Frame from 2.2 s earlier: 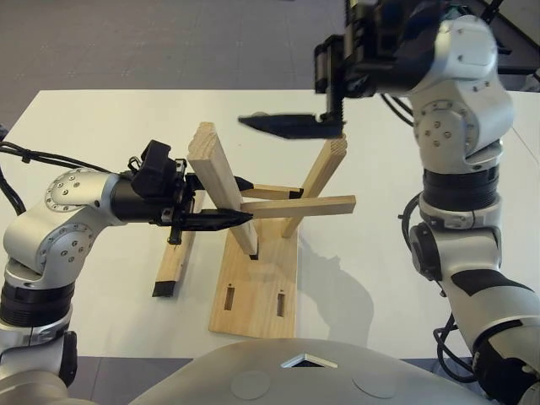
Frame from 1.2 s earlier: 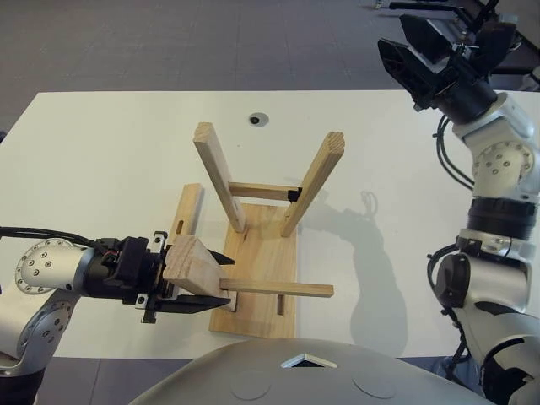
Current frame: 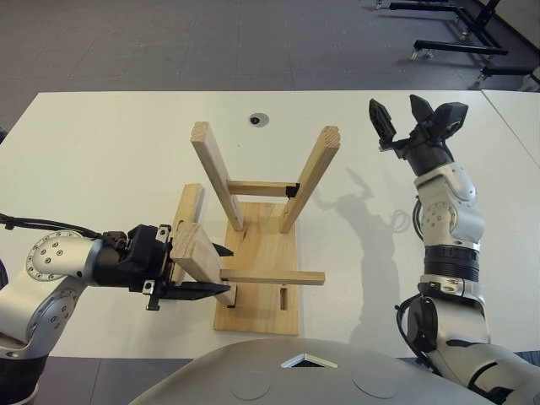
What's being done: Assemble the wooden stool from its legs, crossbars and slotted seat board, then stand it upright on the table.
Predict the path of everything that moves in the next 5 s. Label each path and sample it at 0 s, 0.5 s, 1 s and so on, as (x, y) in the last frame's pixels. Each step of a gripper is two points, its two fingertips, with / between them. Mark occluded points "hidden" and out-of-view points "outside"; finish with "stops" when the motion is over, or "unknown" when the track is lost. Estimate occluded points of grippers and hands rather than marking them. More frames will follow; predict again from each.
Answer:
wooden stool leg: (218, 175) (226, 173) (228, 170) (229, 168) stops
wooden crossbar with black tape: (262, 189) (271, 187) (272, 184) stops
wooden stool leg: (202, 262) (219, 272) (202, 262) (198, 268) (193, 274) (190, 277) (191, 275) (191, 274) (190, 276) stops
plain wooden crossbar: (273, 277) (288, 286) (274, 275) (270, 280) (266, 285) (263, 288) stops
wooden leg with black-taped tip: (179, 239) (179, 239) (179, 239) (179, 239) (179, 239) (178, 238) (175, 236) (173, 234) (173, 134) (184, 36) (240, 45)
left gripper: (231, 288)/(234, 253) (246, 299)/(250, 262) (234, 298)/(232, 251) (213, 297)/(211, 242) (192, 297)/(190, 233) (181, 289)/(175, 229) (183, 270)/(170, 232) (185, 252)/(165, 235) (189, 153)/(159, 137) (196, 62)/(161, 42) (215, 79)/(189, 57)
right gripper: (371, 99)/(411, 94) (370, 94)/(409, 89) (373, 89)/(414, 84) (376, 85)/(418, 80) (379, 81)/(421, 77) (379, 85)/(422, 81) (376, 98)/(419, 96) (374, 111)/(416, 110) (391, 59)/(423, 60) (410, 3)/(431, 6) (416, 2)/(434, 4)

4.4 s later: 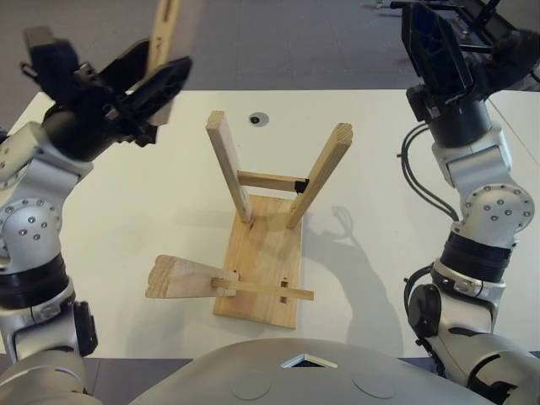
wooden stool leg: (189, 278) (189, 278) (189, 278) (189, 278) (188, 276) (186, 273) (186, 273) (186, 273) (186, 273) (186, 273) (186, 267)
wooden leg with black-taped tip: (173, 34) (229, 43) (285, 52) (342, 61) (382, 162) (347, 248) (337, 246) (335, 251) (335, 249) (335, 247) (329, 249)
left gripper: (192, 58)/(155, 39) (212, 76)/(183, 54) (231, 94)/(211, 69) (251, 111)/(240, 84) (189, 148)/(171, 110) (188, 194)/(172, 155) (192, 194)/(177, 157) (192, 193)/(175, 156) (193, 194)/(175, 157) (194, 197)/(177, 160) (196, 198)/(177, 161)
right gripper: (409, 3)/(430, 7) (415, 2)/(433, 5) (420, 1)/(436, 2) (426, 0)/(439, 0) (439, 101)/(417, 82) (352, 223)/(345, 194) (340, 225)/(338, 197) (338, 230)/(335, 201) (338, 227)/(335, 200) (336, 224)/(334, 198) (328, 231)/(326, 203)

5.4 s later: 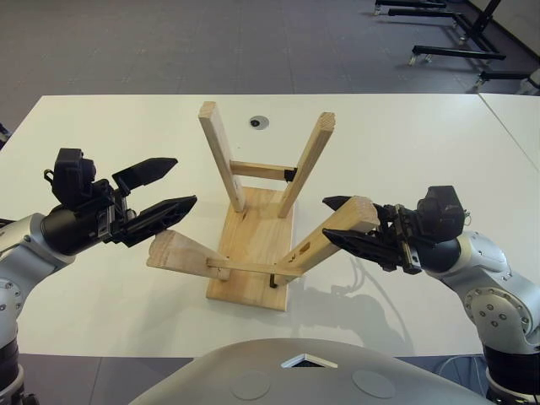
slotted wooden seat board: (252, 247) (252, 244) (250, 241) (248, 241) (247, 242) (246, 244) (237, 256) (215, 259) (226, 253) (231, 251) (237, 247)
wooden stool leg: (222, 155) (217, 154) (215, 153) (212, 153) (208, 154) (204, 156) (184, 168) (152, 175) (164, 170) (175, 168) (184, 164)
wooden stool leg: (307, 164) (302, 159) (299, 158) (295, 157) (292, 157) (290, 158) (272, 165) (241, 166) (253, 160) (262, 160) (270, 157)
wooden crossbar with black tape: (263, 171) (258, 168) (256, 166) (252, 166) (249, 166) (246, 168) (228, 179) (199, 182) (210, 177) (219, 175) (227, 171)
wooden stool leg: (186, 256) (187, 254) (186, 251) (185, 251) (185, 255) (188, 263) (164, 291) (132, 305) (153, 293) (158, 286) (167, 280)
plain wooden crossbar: (255, 267) (255, 263) (252, 260) (252, 259) (253, 261) (257, 264) (239, 282) (210, 287) (226, 279) (231, 276) (239, 271)
wooden leg with black-taped tip: (325, 240) (323, 244) (323, 253) (321, 256) (322, 258) (329, 261) (300, 253) (266, 248) (283, 241) (289, 241) (295, 238)
left gripper: (197, 197)/(178, 159) (197, 196)/(178, 158) (194, 193)/(175, 157) (204, 193)/(187, 153) (221, 200)/(207, 156) (249, 216)/(236, 171) (261, 220)/(246, 176) (241, 200)/(220, 161) (198, 192)/(162, 160) (170, 219)/(133, 170) (183, 223)/(147, 170)
right gripper: (321, 230)/(322, 200) (317, 242)/(318, 209) (316, 261)/(318, 224) (313, 266)/(315, 228) (315, 271)/(316, 233) (326, 276)/(324, 237) (293, 262)/(287, 225) (249, 256)/(244, 220) (272, 248)/(265, 214) (278, 248)/(271, 214) (284, 244)/(278, 210)

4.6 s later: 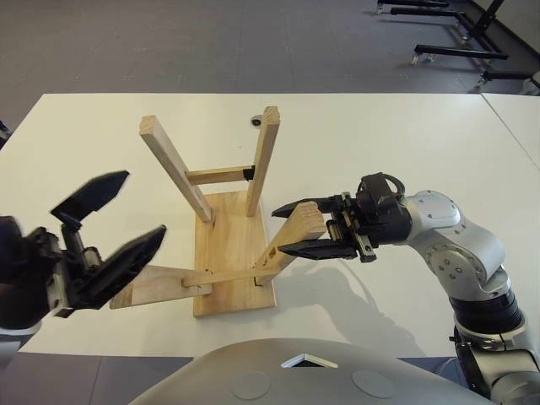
slotted wooden seat board: (231, 251) (239, 246) (244, 244) (242, 252) (240, 256) (238, 257) (236, 257) (230, 262) (225, 264) (225, 255) (229, 253)
wooden stool leg: (176, 168) (186, 163) (190, 161) (196, 165) (199, 166) (196, 167) (194, 167) (184, 172) (175, 175) (179, 166) (181, 165)
wooden stool leg: (263, 160) (272, 156) (276, 154) (283, 165) (286, 170) (284, 170) (281, 170) (273, 174) (265, 176) (267, 168) (269, 165)
wooden crossbar with black tape: (220, 175) (229, 170) (234, 169) (239, 176) (241, 179) (239, 179) (236, 180) (228, 184) (220, 186) (223, 178) (225, 177)
wooden stool leg: (158, 285) (170, 278) (175, 276) (162, 279) (159, 280) (156, 280) (154, 280) (144, 292) (136, 298) (140, 280) (151, 278)
plain wooden crossbar: (231, 276) (240, 269) (246, 266) (236, 277) (234, 281) (231, 281) (229, 281) (221, 290) (214, 295) (216, 280) (224, 278)
wooden leg with black-taped tip: (289, 241) (296, 237) (313, 248) (305, 269) (305, 278) (301, 278) (297, 278) (291, 281) (286, 283) (288, 279) (292, 274)
left gripper: (165, 226)/(129, 172) (187, 222)/(152, 170) (192, 219)/(151, 170) (186, 230)/(158, 179) (186, 234)/(164, 182) (191, 233)/(170, 181) (197, 233)/(177, 179) (202, 234)/(182, 182) (180, 220)/(160, 170) (105, 170)/(89, 125) (127, 238)/(116, 192)
right gripper: (278, 248)/(271, 214) (285, 243)/(279, 209) (305, 262)/(298, 224) (289, 287)/(287, 246) (290, 296)/(289, 254) (285, 296)/(285, 254) (279, 296)/(280, 253) (272, 299)/(273, 256) (268, 301)/(268, 258) (268, 297)/(271, 255) (275, 291)/(277, 250)

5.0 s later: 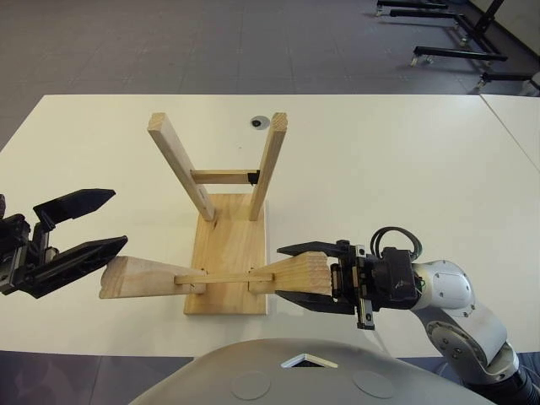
wooden leg with black-taped tip: (292, 274) (289, 270) (291, 271) (290, 269) (287, 266) (283, 264) (285, 267) (285, 266) (286, 267) (288, 268) (282, 270)
left gripper: (127, 238)/(116, 192) (135, 238)/(124, 189) (157, 239)/(144, 191) (170, 240)/(156, 189) (177, 235)/(163, 184) (183, 228)/(165, 178) (182, 220)/(165, 172) (180, 209)/(165, 162) (210, 228)/(202, 173) (250, 258)/(240, 193) (242, 266)/(245, 200)
right gripper: (275, 291)/(277, 250) (271, 285)/(273, 246) (272, 287)/(274, 247) (272, 286)/(273, 246) (269, 281)/(271, 242) (260, 286)/(262, 237) (294, 286)/(282, 216) (360, 247)/(330, 167) (327, 216)/(314, 156) (320, 245)/(292, 183) (305, 255)/(280, 192)

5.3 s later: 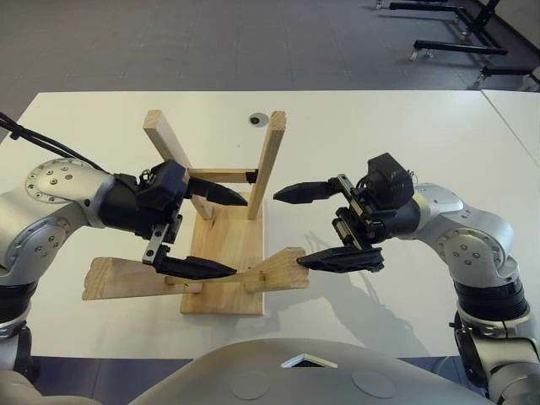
slotted wooden seat board: (225, 252) (225, 252) (225, 252) (225, 252) (225, 252) (224, 252) (225, 252) (226, 250) (223, 245) (220, 239) (219, 236)
wooden stool leg: (177, 164) (177, 164) (177, 164) (176, 164) (176, 164) (175, 164) (177, 164) (178, 164) (165, 164) (151, 164) (143, 165)
wooden stool leg: (267, 165) (267, 165) (267, 165) (267, 165) (266, 165) (266, 165) (266, 165) (265, 163) (249, 154) (233, 146) (224, 141)
wooden crossbar with black tape: (223, 175) (223, 175) (223, 175) (222, 175) (221, 175) (221, 175) (222, 175) (222, 175) (209, 170) (195, 165) (187, 162)
wooden stool leg: (139, 279) (139, 279) (139, 278) (139, 277) (138, 275) (138, 275) (140, 274) (146, 270) (153, 265) (160, 260) (164, 256)
plain wooden crossbar: (215, 278) (215, 278) (215, 278) (215, 277) (215, 277) (215, 277) (215, 276) (219, 271) (221, 259) (223, 247) (224, 240)
wooden leg with black-taped tip: (278, 271) (278, 271) (278, 270) (280, 270) (281, 271) (281, 271) (282, 271) (285, 264) (282, 244) (280, 223) (278, 211)
left gripper: (237, 271)/(248, 203) (241, 274)/(249, 212) (243, 278)/(249, 215) (244, 280)/(247, 220) (245, 282)/(246, 225) (247, 279)/(247, 222) (250, 274)/(249, 218) (242, 267)/(238, 210) (176, 242)/(161, 190) (110, 217)/(84, 169) (71, 202)/(38, 157)
right gripper: (296, 261)/(273, 197) (300, 259)/(275, 197) (298, 257)/(273, 197) (299, 257)/(274, 196) (301, 256)/(275, 196) (300, 256)/(273, 196) (298, 255)/(272, 195) (299, 249)/(276, 191) (311, 240)/(297, 187) (323, 231)/(317, 183) (330, 225)/(330, 181)

